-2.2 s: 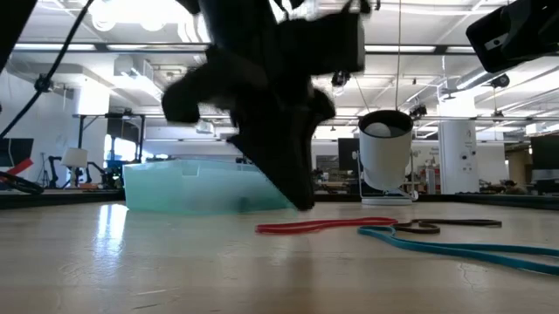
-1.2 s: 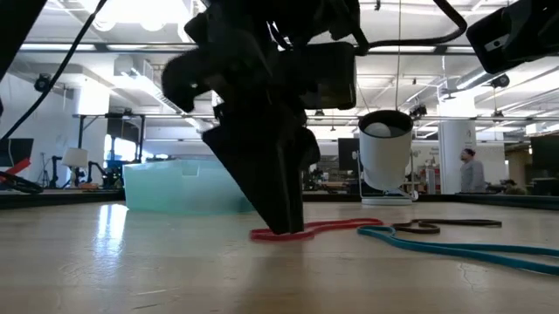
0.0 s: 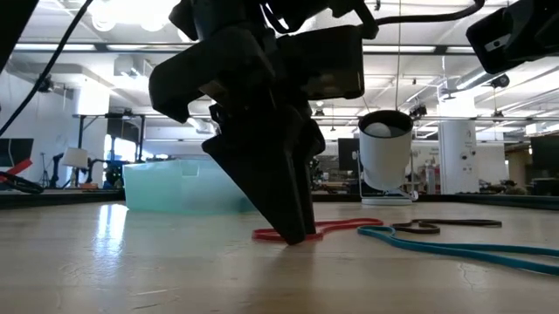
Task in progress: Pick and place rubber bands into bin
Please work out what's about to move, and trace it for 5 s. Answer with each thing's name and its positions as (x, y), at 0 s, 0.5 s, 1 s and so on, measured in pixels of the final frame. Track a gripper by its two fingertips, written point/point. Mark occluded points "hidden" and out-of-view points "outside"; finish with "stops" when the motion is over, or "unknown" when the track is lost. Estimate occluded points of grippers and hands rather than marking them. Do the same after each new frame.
red rubber band: (317, 229) (317, 229) (313, 229) (312, 227) (321, 221) (322, 209) (325, 200) (304, 156) (283, 104) (250, 127) (228, 151)
robot's left gripper: outside outside outside outside (269, 253)/(269, 253) (279, 178)/(279, 178) (286, 165)/(286, 165) (292, 118)/(292, 118) (271, 54)/(271, 54) (243, 91)/(243, 91) (222, 131)/(222, 132)
robot's right gripper: (536, 45)/(510, 56) (536, 46)/(511, 56) (535, 49)/(512, 59) (535, 50)/(513, 58) (534, 50)/(513, 58) (535, 54)/(514, 62) stops

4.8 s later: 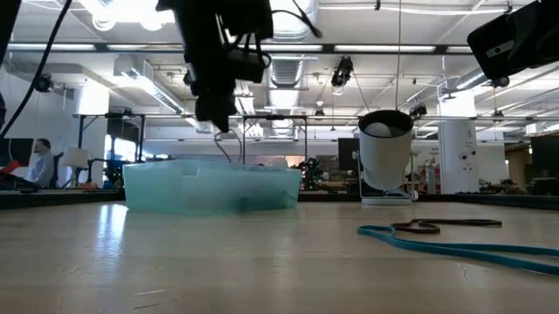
dark brown rubber band: (444, 225) (444, 225) (444, 225) (444, 225) (444, 225) (444, 225) (444, 225) (444, 224) (443, 222) (439, 218) (426, 208)
robot's left gripper: (226, 125)/(226, 125) (223, 129)/(223, 134) (231, 110)/(229, 113) (201, 25)/(182, 23) (171, 16)/(145, 14) (174, 5)/(147, 1) outside stops
robot's right gripper: (535, 57)/(514, 65) (536, 56)/(513, 65) (532, 50)/(508, 58) (482, 124)/(462, 125) (438, 184)/(410, 180) (441, 209)/(408, 204) (446, 232)/(412, 224) (463, 244)/(439, 240) (454, 247)/(454, 247) (418, 216)/(418, 216) (390, 187)/(390, 187)

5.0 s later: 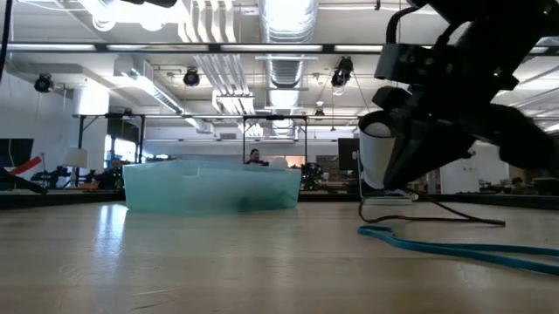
dark brown rubber band: (426, 208) (373, 179) (315, 123) (285, 107) (267, 128) (250, 148) hidden hidden hidden hidden hidden
robot's left gripper: outside outside outside outside (172, 2)/outside (171, 5)/(143, 0) (194, 22)/(176, 21) (270, 68)/(258, 67) (343, 156)/(332, 160) (377, 204)/(367, 210) (370, 211)/(361, 217)
robot's right gripper: (390, 187)/(390, 187) (357, 141)/(357, 141) (317, 72)/(317, 72) (274, 54)/(274, 54) (255, 75)/(255, 75) (246, 107)/(246, 107) (259, 113)/(257, 117) (364, 15)/(351, 30) outside outside outside

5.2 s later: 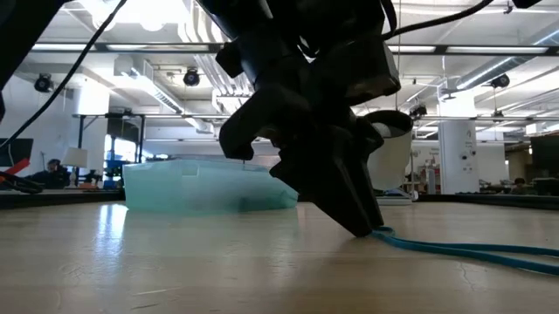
blue rubber band: (467, 249) (467, 249) (461, 249) (454, 248) (387, 225) (322, 170) (268, 212) stops
robot's left gripper: (369, 231)/(359, 238) (349, 244)/(341, 248) (325, 253)/(319, 256) (309, 254)/(309, 254) (307, 175)/(307, 175) (297, 106)/(297, 106) (271, 46)/(271, 46) (289, 137)/(289, 137) (286, 194)/(281, 197) (263, 196)/(255, 201) (257, 202)/(251, 205)

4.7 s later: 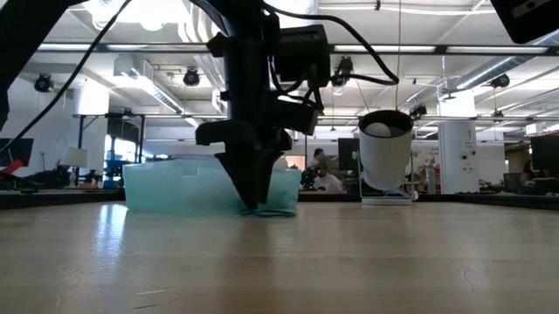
blue rubber band: (268, 213) (268, 213) (269, 212) (281, 203) (299, 187) (285, 102) (258, 92) (228, 134) hidden hidden hidden
robot's left gripper: (259, 200)/(252, 204) (255, 205)/(247, 209) (252, 210)/(248, 212) (257, 205)/(257, 205) (288, 172)/(288, 172) (286, 60)/(286, 60) (253, 31)/(253, 31) (221, 115)/(221, 115) (224, 120)/(224, 121) (238, 89)/(239, 89) outside

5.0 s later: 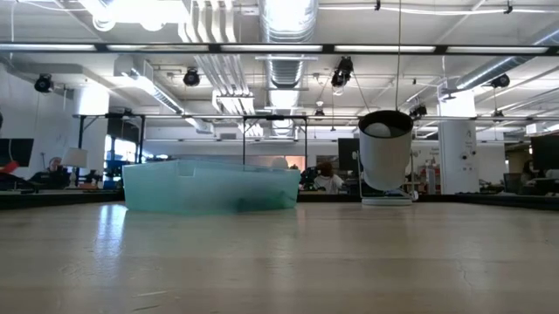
robot's left gripper: outside outside outside (121, 18)/(112, 14) (132, 32)/(125, 29) (134, 43)/(127, 40) (136, 41)/(128, 39) (137, 43)/(130, 41) (137, 47)/(131, 45) (140, 60)/(133, 59) (140, 66)/(133, 65)
robot's right gripper: outside outside outside outside outside outside outside outside outside/(490, 1) (455, 60)/(444, 68) (453, 77)/(442, 83)

